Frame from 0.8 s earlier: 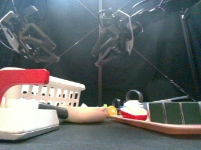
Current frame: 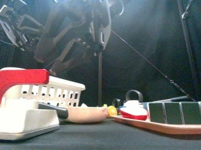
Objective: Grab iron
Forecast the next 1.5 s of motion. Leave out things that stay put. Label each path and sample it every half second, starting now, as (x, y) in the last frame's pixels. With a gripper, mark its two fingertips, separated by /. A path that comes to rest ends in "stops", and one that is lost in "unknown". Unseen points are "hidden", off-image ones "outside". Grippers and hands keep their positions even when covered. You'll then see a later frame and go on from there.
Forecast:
left gripper: (51, 37)/(53, 50) (48, 38)/(50, 51) (46, 39)/(48, 52) (45, 39)/(48, 53)
right gripper: (38, 61)/(52, 74) (29, 63)/(47, 73) (24, 73)/(42, 75) (22, 87)/(37, 81)

